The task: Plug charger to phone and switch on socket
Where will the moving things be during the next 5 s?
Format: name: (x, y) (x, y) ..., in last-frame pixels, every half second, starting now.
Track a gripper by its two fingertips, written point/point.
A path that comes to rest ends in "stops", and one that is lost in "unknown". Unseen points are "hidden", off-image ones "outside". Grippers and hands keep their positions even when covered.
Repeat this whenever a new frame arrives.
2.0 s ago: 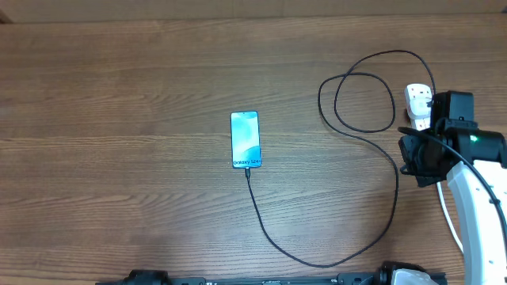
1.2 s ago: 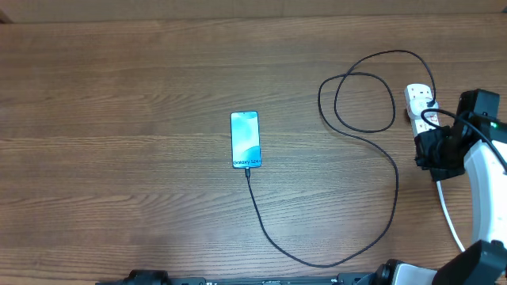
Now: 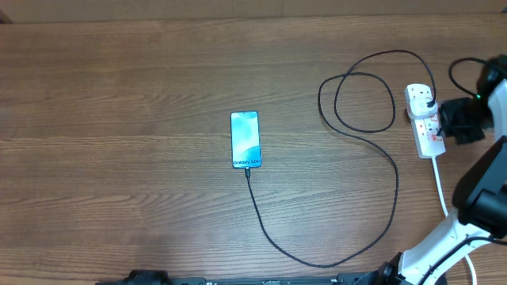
robot's right gripper: (442, 135)/(442, 135) (445, 130)/(445, 130) (439, 121)/(439, 121) (434, 119)/(434, 119) (434, 119)/(434, 119) (427, 122)/(427, 122) (439, 131)/(439, 131) (421, 120)/(447, 164) (431, 123)/(461, 166) (397, 118)/(438, 149) (398, 141)/(434, 164)

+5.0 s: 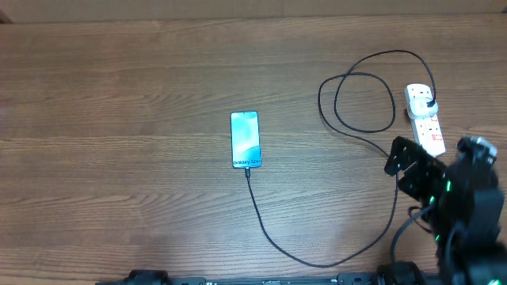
robot's right gripper: (398, 141)/(435, 166) (389, 142)/(423, 154) (382, 143)/(418, 152) (390, 148)/(425, 158) (389, 149)/(424, 155) (382, 151)/(416, 157) (375, 155)/(408, 161) stops

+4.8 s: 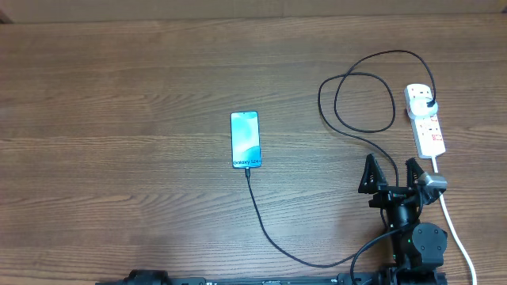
robot's left gripper: outside outside outside (79, 260)/(138, 258) (108, 198)/(157, 193) (113, 189)/(161, 185) (135, 177)/(177, 176) (130, 171)/(172, 168) (123, 170)/(166, 166) stops

